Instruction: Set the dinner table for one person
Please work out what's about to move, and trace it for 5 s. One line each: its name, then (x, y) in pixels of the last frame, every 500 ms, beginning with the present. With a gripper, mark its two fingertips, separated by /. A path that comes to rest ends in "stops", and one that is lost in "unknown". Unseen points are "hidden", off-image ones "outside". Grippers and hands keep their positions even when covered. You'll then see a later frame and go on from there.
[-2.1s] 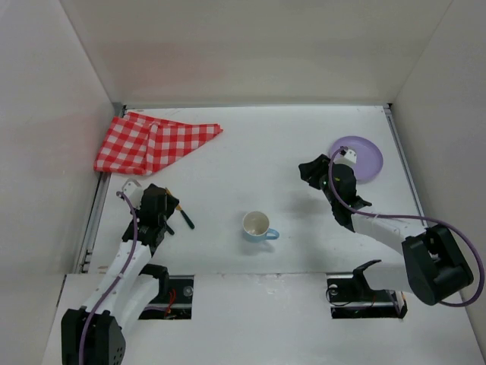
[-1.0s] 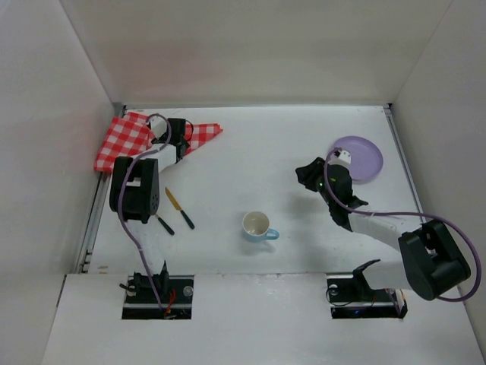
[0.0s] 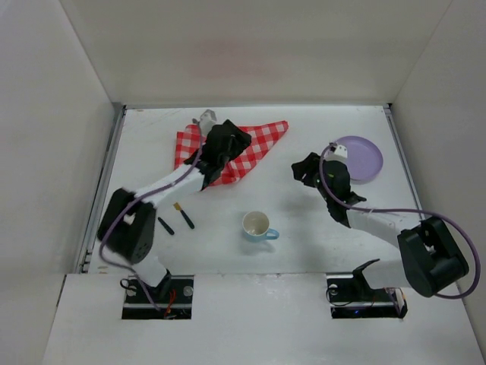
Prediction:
red checkered cloth: (227, 152) (227, 152) (227, 152) (223, 151) (214, 146) (216, 151) (225, 154) (226, 154) (235, 157) (245, 159) (255, 163)
robot's left gripper: (239, 145)/(249, 136) (186, 191)/(194, 181) (176, 198)/(182, 188) (182, 202)/(189, 192) (186, 197)/(193, 187) (188, 191)/(195, 180) (191, 193)/(199, 183) (188, 192)/(196, 181) (187, 191)/(195, 181) (190, 195)/(198, 187) (191, 196)/(198, 188)
robot's right gripper: (292, 165)/(303, 168) (237, 144)/(251, 143) (221, 148)/(234, 144) (225, 133)/(225, 133) (235, 126)/(235, 126) (256, 146)/(261, 145) (274, 167)/(287, 167) (284, 178)/(299, 182) (289, 177)/(289, 177) (309, 175)/(309, 175) (319, 184)/(319, 184)

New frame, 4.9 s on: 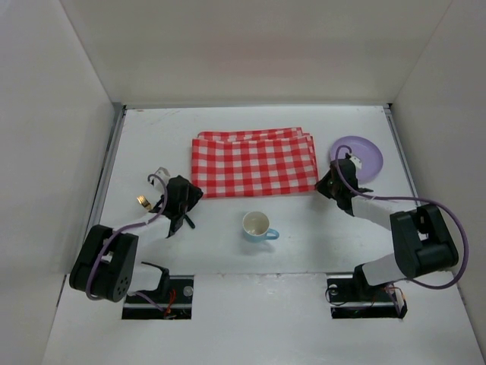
red checkered cloth: (254, 163) (260, 166) (260, 167) (263, 169) (263, 170) (261, 171) (260, 174) stops
robot's left gripper: (191, 197)/(199, 189) (192, 195)/(200, 187) (198, 197)/(200, 195) (196, 204)/(198, 202) (199, 199)/(207, 192) (202, 198)/(204, 196) (199, 207)/(202, 204) (193, 190)/(203, 183) (207, 189)/(217, 184) (206, 189)/(217, 184) (202, 189)/(213, 183)
robot's right gripper: (317, 184)/(317, 184) (322, 189)/(322, 189) (322, 191)/(322, 191) (324, 197)/(324, 197) (323, 200)/(323, 200) (324, 198)/(324, 198) (324, 197)/(325, 198) (329, 181)/(338, 190) (372, 173)/(375, 179) stops

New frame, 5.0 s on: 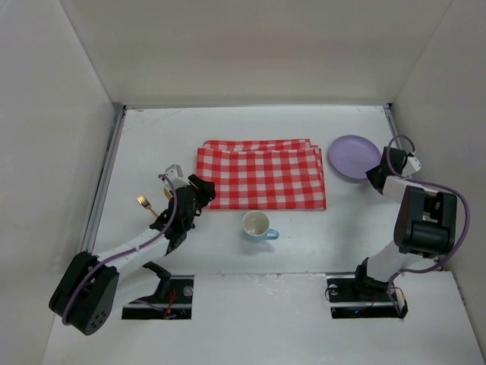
purple plate: (355, 157) (354, 160) (282, 152) (252, 172) (248, 170) stops
light blue mug: (258, 227) (258, 227) (258, 227) (258, 227) (258, 227) (258, 227) (258, 227) (258, 224) (261, 221) (286, 175) (303, 147)
robot's right gripper: (372, 175)/(374, 179) (375, 175)/(375, 175) (311, 158)/(311, 158) (278, 172)/(278, 172) (274, 168)/(278, 170) (272, 202)/(274, 202) (270, 236)/(285, 228) (264, 241)/(276, 232) (267, 237)/(268, 235) (288, 191)/(290, 191) (305, 159)/(307, 159)

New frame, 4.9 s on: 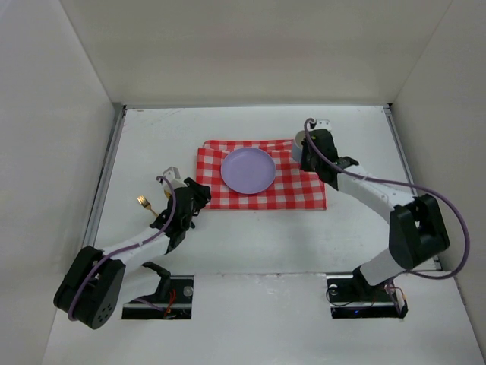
gold knife with dark handle: (180, 208) (180, 208) (180, 208) (180, 208) (180, 208) (180, 208) (184, 202) (207, 167) hidden (285, 175) (285, 175)
robot's left gripper: (201, 191)/(208, 187) (202, 192)/(209, 187) (201, 192)/(209, 188) (194, 193)/(202, 188) (177, 207)/(186, 200) (180, 219)/(188, 213) (182, 214)/(185, 212) (209, 180)/(213, 178) (275, 176)/(279, 176) (285, 181)/(288, 180) (285, 182)/(289, 181)
robot's right gripper: (303, 160)/(305, 160) (304, 155)/(306, 155) (301, 156)/(305, 156) (296, 147)/(312, 149) (318, 170)/(318, 171) (307, 173)/(311, 174) (300, 172)/(311, 174) (314, 167)/(331, 174) (324, 167)/(340, 176) stops

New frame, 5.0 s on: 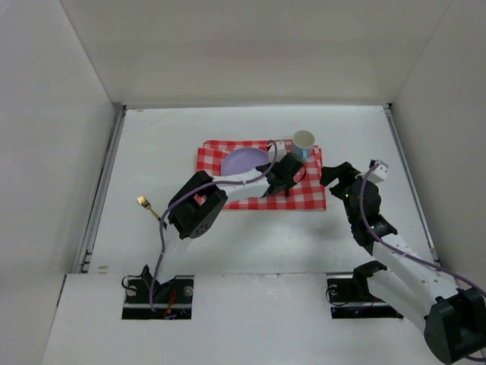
gold fork with dark handle: (156, 215) (156, 215) (156, 215) (156, 215) (156, 215) (160, 210) hidden (210, 175) stops
robot's left gripper: (285, 182)/(289, 181) (282, 184)/(290, 182) (234, 180)/(243, 178) (159, 219)/(166, 212) (161, 226)/(166, 221) (163, 222)/(166, 219) (197, 189)/(201, 188) (212, 180)/(216, 179) (209, 183)/(213, 183) (205, 182)/(217, 181) (180, 183)/(190, 176)
robot's right gripper: (324, 167)/(339, 177) (323, 168)/(339, 177) (329, 172)/(331, 173) (319, 172)/(325, 176) (318, 170)/(325, 174) (316, 168)/(329, 174) (315, 168)/(329, 176) (313, 171)/(326, 178) (310, 173)/(325, 180) (309, 173)/(325, 180) (323, 171)/(323, 171)

